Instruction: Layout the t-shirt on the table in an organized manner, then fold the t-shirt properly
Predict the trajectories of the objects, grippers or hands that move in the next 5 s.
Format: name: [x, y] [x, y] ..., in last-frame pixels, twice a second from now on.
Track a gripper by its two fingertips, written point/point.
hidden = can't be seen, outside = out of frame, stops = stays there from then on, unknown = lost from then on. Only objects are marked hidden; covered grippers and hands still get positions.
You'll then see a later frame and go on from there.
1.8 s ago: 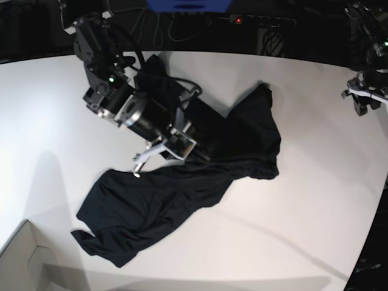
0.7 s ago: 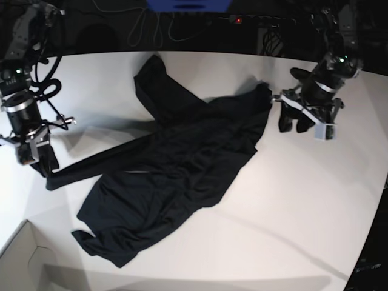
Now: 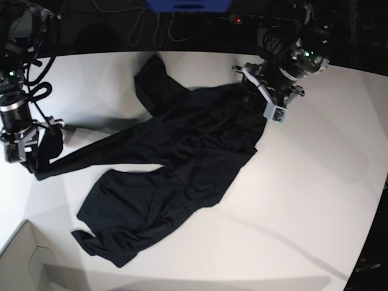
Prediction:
black long-sleeved t-shirt: [170, 162] [176, 166] [187, 169] [189, 169] [189, 167] [189, 166] [189, 166] [189, 166] [189, 166] [185, 167] [179, 169]
robot's left gripper: [252, 104]/[237, 99] [278, 134]/[265, 133] [302, 183]/[289, 183] [325, 193]/[310, 194] [356, 150]/[344, 154] [358, 130]/[346, 133] [367, 108]/[355, 112] [365, 101]/[353, 105] [366, 102]/[354, 106] [324, 110]/[315, 110] [226, 110]/[205, 93]
robot's right gripper: [31, 169]/[30, 170] [45, 148]/[44, 148] [96, 112]/[95, 113] [141, 95]/[140, 96] [132, 117]/[113, 127] [208, 122]/[192, 137] [245, 105]/[235, 122] [257, 110]/[248, 127] [256, 116]/[253, 121] [228, 170]/[228, 170] [188, 190]/[188, 190]

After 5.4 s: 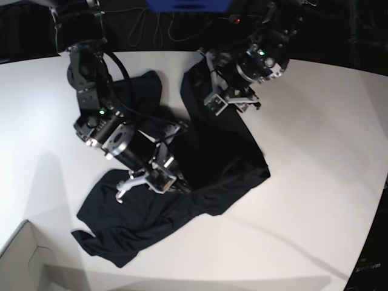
black long-sleeved t-shirt: [179, 169] [173, 176] [173, 180] [174, 181] [176, 181] [180, 180] [182, 180] [182, 180] [185, 178] [207, 180] [223, 183]
robot's left gripper: [216, 100]/[197, 81] [234, 120]/[233, 119] [302, 167]/[301, 166] [310, 278]/[309, 278] outside outside [331, 242]/[305, 238] [277, 159]/[254, 156] [258, 159]/[256, 158] [330, 206]/[329, 206] [344, 221]/[332, 223]
robot's right gripper: [184, 190]/[184, 191] [166, 200]/[166, 200] [158, 184]/[157, 185] [173, 134]/[173, 134] [202, 115]/[201, 115] [212, 109]/[212, 110] [197, 122]/[196, 122] [189, 116]/[185, 119] [183, 104]/[170, 116] [163, 110]/[149, 120] [164, 98]/[150, 108]

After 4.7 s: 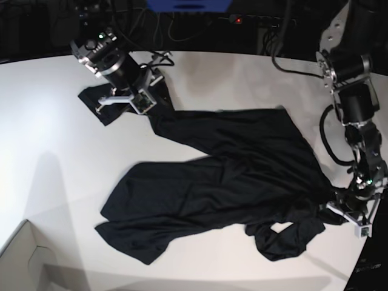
black long-sleeved t-shirt: [221, 182] [224, 184] [227, 185] [230, 185] [226, 175] [223, 171] [222, 172] [219, 168] [216, 158] [216, 156] [211, 160]
robot's left gripper: [340, 220]/[339, 220] [346, 212]/[334, 214] [290, 179]/[278, 178] [311, 161]/[299, 159] [277, 147]/[263, 143] [286, 187]/[273, 184] [279, 181]/[276, 180] [289, 152]/[285, 151] [280, 141]/[276, 140] [250, 184]/[246, 183] [263, 178]/[260, 177]
robot's right gripper: [163, 104]/[149, 114] [172, 91]/[158, 102] [171, 97]/[163, 103] [135, 137]/[129, 141] [90, 182]/[84, 184] [165, 139]/[164, 139] [237, 90]/[236, 90] [181, 122]/[181, 122] [147, 132]/[146, 133] [228, 98]/[228, 99] [201, 104]/[201, 105]

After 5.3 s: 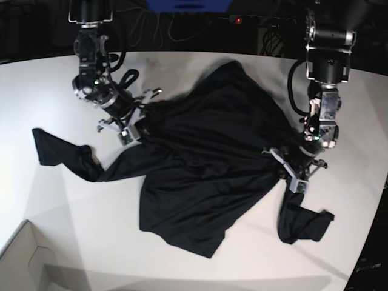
black long-sleeved t-shirt: [205, 162] [197, 161] [197, 158] [202, 159] [204, 164] [201, 159] [198, 147] [197, 144] [197, 144] [199, 145] [202, 145]
robot's left gripper: [282, 169]/[278, 168] [294, 141]/[290, 141] [235, 206]/[231, 204] [214, 196]/[210, 195] [279, 192]/[276, 191] [300, 162]/[296, 162] [289, 203]/[285, 203] [150, 215]/[147, 212] [178, 203]/[171, 201] [209, 199]/[203, 196] [220, 194]/[212, 192]
robot's right gripper: [147, 127]/[146, 127] [88, 154]/[88, 155] [117, 146]/[116, 146] [169, 109]/[168, 110] [114, 125]/[114, 126] [74, 141]/[74, 141] [64, 147]/[64, 147] [73, 126]/[73, 126] [75, 109]/[75, 109] [51, 178]/[51, 178] [60, 185]/[60, 185]

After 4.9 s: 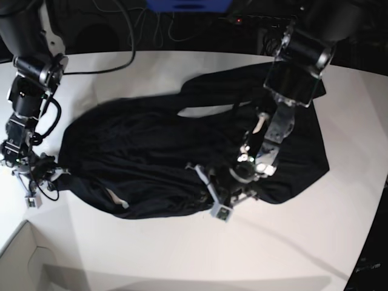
black long-sleeved t-shirt: [200, 145] [209, 144] [215, 146] [215, 146] [203, 147] [185, 149] [181, 148] [181, 147] [188, 142] stops
robot's left gripper: [204, 202]/[197, 198] [280, 155]/[272, 154] [336, 113]/[329, 113] [315, 140]/[307, 138] [293, 156]/[285, 154] [286, 155]/[278, 153] [318, 121]/[311, 120] [341, 110]/[334, 110] [332, 134]/[325, 134] [325, 133]/[317, 132] [336, 116]/[328, 116]
robot's right gripper: [54, 186]/[53, 186] [110, 193]/[110, 193] [187, 232]/[187, 232] [156, 209]/[155, 210] [79, 182]/[79, 182] [42, 186]/[41, 186] [150, 213]/[150, 213] [158, 201]/[157, 201] [178, 173]/[177, 174] [183, 199]/[182, 200] [183, 194]/[183, 195]

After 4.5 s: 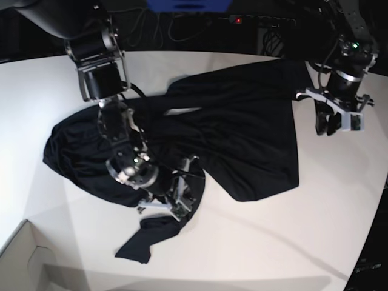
black long-sleeved t-shirt: [188, 142] [189, 140] [191, 138] [198, 131] [203, 127] [203, 127] [204, 126] [205, 126] [206, 129] [205, 141] [200, 152]
robot's left gripper: [325, 133]/[317, 132] [336, 116]/[328, 116] [336, 119]/[328, 119] [311, 157]/[302, 155] [229, 204]/[222, 202] [210, 192]/[204, 190] [281, 192]/[275, 193] [311, 188]/[303, 188] [285, 151]/[278, 151] [311, 165]/[304, 165] [322, 195]/[315, 195]
robot's right gripper: [183, 199]/[182, 200] [183, 194]/[183, 195] [244, 148]/[243, 148] [178, 201]/[177, 202] [112, 165]/[111, 165] [100, 150]/[100, 150] [99, 153]/[98, 153] [104, 165]/[104, 165] [121, 179]/[120, 179] [112, 201]/[111, 201] [73, 222]/[72, 222]

